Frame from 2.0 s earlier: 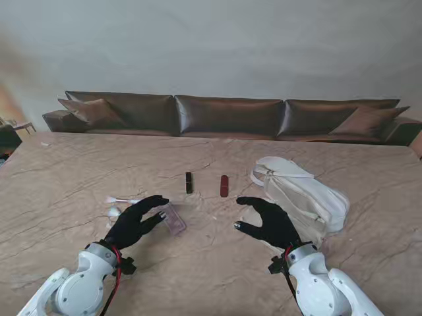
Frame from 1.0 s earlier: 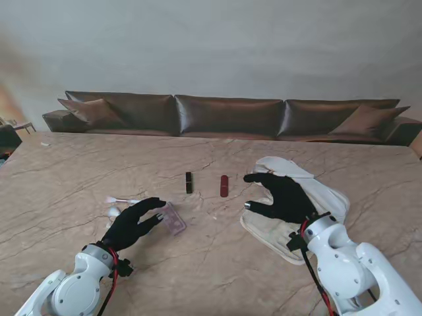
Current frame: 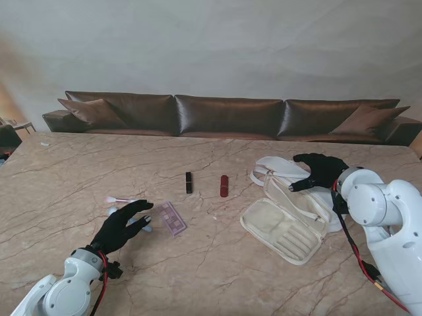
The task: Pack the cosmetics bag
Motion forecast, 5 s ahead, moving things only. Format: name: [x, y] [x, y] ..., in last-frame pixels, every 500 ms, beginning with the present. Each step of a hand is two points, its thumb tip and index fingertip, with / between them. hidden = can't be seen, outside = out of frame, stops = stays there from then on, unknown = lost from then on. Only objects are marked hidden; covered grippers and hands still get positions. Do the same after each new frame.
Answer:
white cosmetics bag: [294, 209] [294, 209] [294, 209] [290, 214] [280, 217] [276, 219] [272, 221] stops
left hand: [150, 218]/[153, 205] [148, 218]/[151, 206] [146, 218]/[149, 207] [145, 218]/[149, 208] [147, 218]/[152, 207] [153, 220]/[162, 206] [160, 220]/[180, 207] [161, 223]/[183, 208] [163, 223]/[183, 209] [166, 222]/[181, 210] [166, 221]/[175, 212]
right hand: [291, 188]/[294, 159] [295, 192]/[298, 163] [299, 197]/[302, 168] [301, 199]/[300, 177] [294, 198]/[293, 178] [287, 198]/[287, 179] [282, 200]/[282, 180] stops

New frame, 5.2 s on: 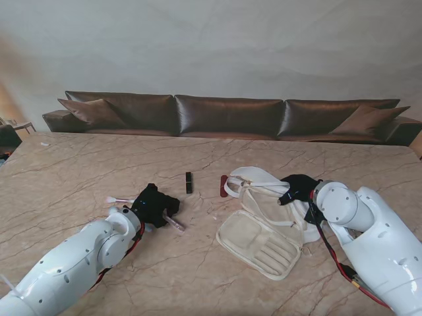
purple eyeshadow palette: [171, 219] [173, 216] [198, 212] [224, 207] [255, 207] [269, 208] [271, 210] [274, 211] [272, 212] [272, 214] [273, 219]
left hand: [166, 221]/[173, 213] [169, 219]/[176, 211] [193, 215]/[200, 206] [218, 211]/[226, 200] [249, 210]/[256, 200] [260, 209]/[268, 201] [262, 210]/[272, 202] [265, 211]/[275, 203] [264, 208]/[275, 200] [254, 204]/[263, 195] [225, 196]/[230, 184]
right hand: [279, 202]/[280, 182] [278, 202]/[279, 182] [277, 203]/[278, 182] [276, 203]/[276, 183] [274, 203]/[275, 183] [274, 203]/[275, 183] [275, 203]/[276, 183] [276, 203]/[277, 183] [277, 203]/[278, 183] [279, 204]/[281, 184] [283, 206]/[287, 186]

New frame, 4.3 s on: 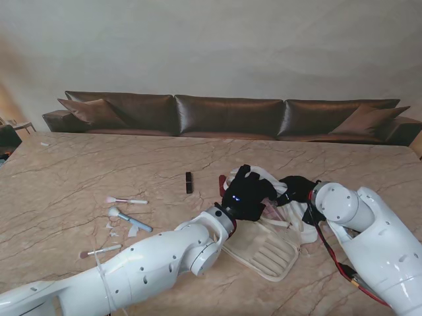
white cosmetics bag: [268, 224] [270, 227] [272, 231] [272, 232] [272, 232] [272, 232] [272, 232] [272, 232] [270, 233] stops
purple eyeshadow palette: [271, 212] [273, 217] [274, 223] [275, 225] [275, 225] [275, 226] [275, 226] [275, 226] [274, 226] stops
left hand: [264, 207]/[274, 199] [236, 199]/[242, 188] [207, 192]/[209, 178] [197, 190]/[193, 174] [197, 191]/[186, 175] [188, 189]/[185, 176] [180, 190]/[179, 178] [183, 190]/[181, 177] [183, 191]/[184, 179] [180, 194]/[183, 181] [182, 187]/[187, 173]
right hand: [277, 203]/[278, 183] [281, 206]/[285, 186] [286, 208]/[291, 188] [287, 209]/[293, 189] [286, 210]/[293, 189] [285, 210]/[291, 189] [284, 210]/[291, 189] [284, 210]/[290, 189] [283, 210]/[289, 189] stops

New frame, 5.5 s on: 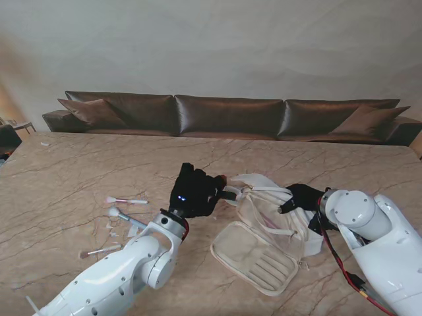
black lipstick: [224, 194] [247, 205] [272, 216] [274, 218] [268, 220] [267, 225] [270, 226] [272, 227] stops
dark red lipstick: [223, 186] [223, 186] [223, 186] [223, 186] [223, 186] [223, 186] [223, 186] [223, 186] [224, 186] [221, 188] [215, 194]
left hand: [218, 197]/[223, 186] [240, 207]/[245, 196] [264, 217]/[269, 207] [266, 218]/[273, 209] [260, 218]/[269, 208] [248, 214]/[257, 202] [232, 202]/[238, 188] [221, 194]/[227, 181] [223, 201]/[228, 189] [220, 202]/[223, 191] [208, 203]/[214, 197]

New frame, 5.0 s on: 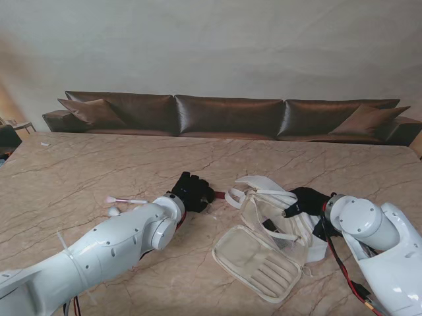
white cosmetics bag: [270, 238] [270, 238] [269, 237] [268, 237] [267, 237] [266, 238] [265, 237] [263, 236] [261, 236] stops
purple eyeshadow palette: [274, 233] [273, 233] [272, 233] [271, 233] [271, 233] [269, 233] [268, 232] [266, 231] [265, 231] stops
black lipstick: [272, 228] [272, 228] [271, 228] [270, 228] [270, 228] [268, 228] [266, 228] [264, 227] [262, 226] stops
dark red lipstick: [215, 194] [214, 195] [214, 196] [215, 198] [211, 194] [203, 182] [221, 190] [246, 209] [258, 215] [265, 215] [263, 215]
left hand: [207, 203]/[213, 197] [209, 205]/[217, 183] [210, 204]/[215, 185] [209, 203]/[216, 189] [206, 199]/[213, 186] [199, 187]/[204, 175] [215, 193]/[221, 180] [238, 212]/[247, 198] [250, 218]/[260, 203] [258, 220]/[269, 204] [257, 219]/[267, 203]
right hand: [284, 214]/[289, 193] [283, 213]/[288, 193] [282, 213]/[287, 193] [281, 213]/[286, 192] [280, 213]/[286, 192] [278, 214]/[284, 193] [277, 213]/[282, 192] [275, 212]/[280, 191] [274, 212]/[278, 191] stops

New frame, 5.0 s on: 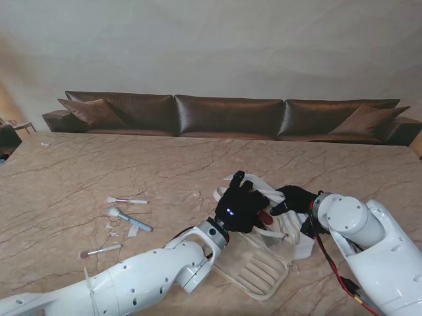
white cosmetics bag: [259, 236] [258, 234] [252, 230] [248, 228] [244, 227] stops
purple eyeshadow palette: [262, 231] [261, 229] [256, 227] [251, 225] [248, 223] stops
black lipstick: [260, 226] [258, 226] [254, 224] [249, 222] [246, 221] stops
dark red lipstick: [263, 215] [264, 218] [258, 216] [254, 214] [251, 213] [250, 214] stops
left hand: [257, 219]/[268, 203] [249, 212]/[259, 196] [232, 235]/[236, 226] [235, 248]/[237, 241] [248, 246]/[252, 238] [256, 245]/[260, 240] [261, 250]/[260, 245] [265, 250]/[262, 244] [269, 249]/[264, 243] [270, 246]/[265, 241] [269, 243]/[265, 239]
right hand: [271, 212]/[275, 191] [270, 211]/[276, 190] [266, 208]/[272, 188] [262, 206]/[269, 186] [260, 205]/[266, 185] [258, 205]/[264, 185] stops

